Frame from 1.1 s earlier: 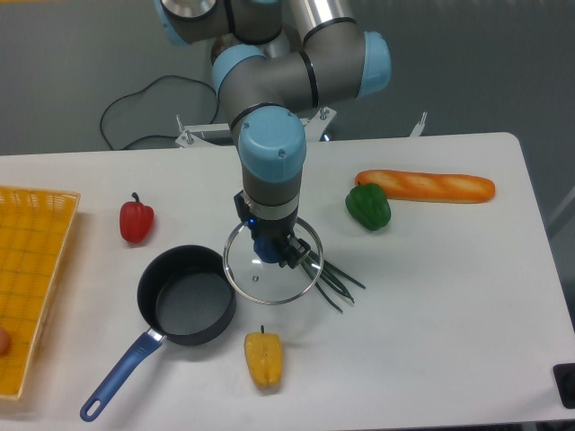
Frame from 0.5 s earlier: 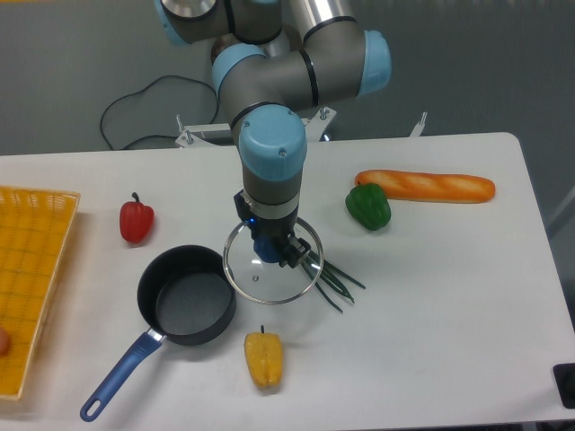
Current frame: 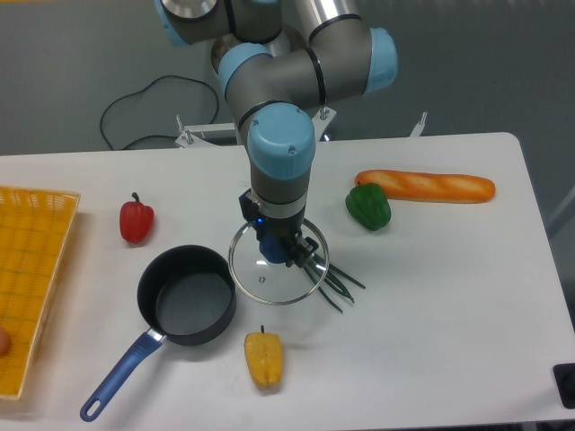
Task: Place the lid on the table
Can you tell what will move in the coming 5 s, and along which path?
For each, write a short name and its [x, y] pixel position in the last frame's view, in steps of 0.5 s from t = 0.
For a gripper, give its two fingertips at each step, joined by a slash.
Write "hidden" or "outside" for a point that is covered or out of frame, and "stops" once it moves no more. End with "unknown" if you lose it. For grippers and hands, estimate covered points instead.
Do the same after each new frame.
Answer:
glass lid with blue knob: [279, 260] [276, 262] [294, 265] [314, 277] [334, 291] [349, 304] [353, 316] [365, 319] [393, 308] [414, 297] [421, 287]
gripper: [285, 259]/[268, 243] [284, 259]/[264, 245] [300, 261]/[279, 249] [329, 272]/[309, 258] [356, 288]/[335, 275] [363, 300]/[340, 290] [366, 312]/[343, 305] [375, 316]/[352, 307] [408, 305]/[386, 294] [431, 294]/[409, 282] [434, 285]/[414, 272]

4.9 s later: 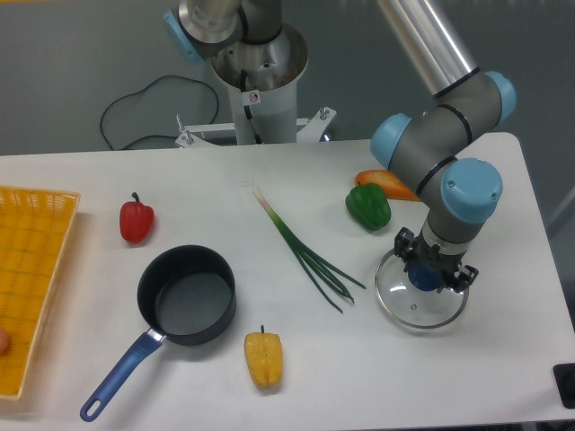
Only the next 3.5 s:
gripper: [434, 285]/[414, 272] [434, 281]/[414, 268] [434, 281]/[411, 267] [434, 282]/[409, 266] [435, 282]/[409, 265] [433, 281]/[407, 265] [434, 281]/[403, 262] [436, 282]/[403, 261]

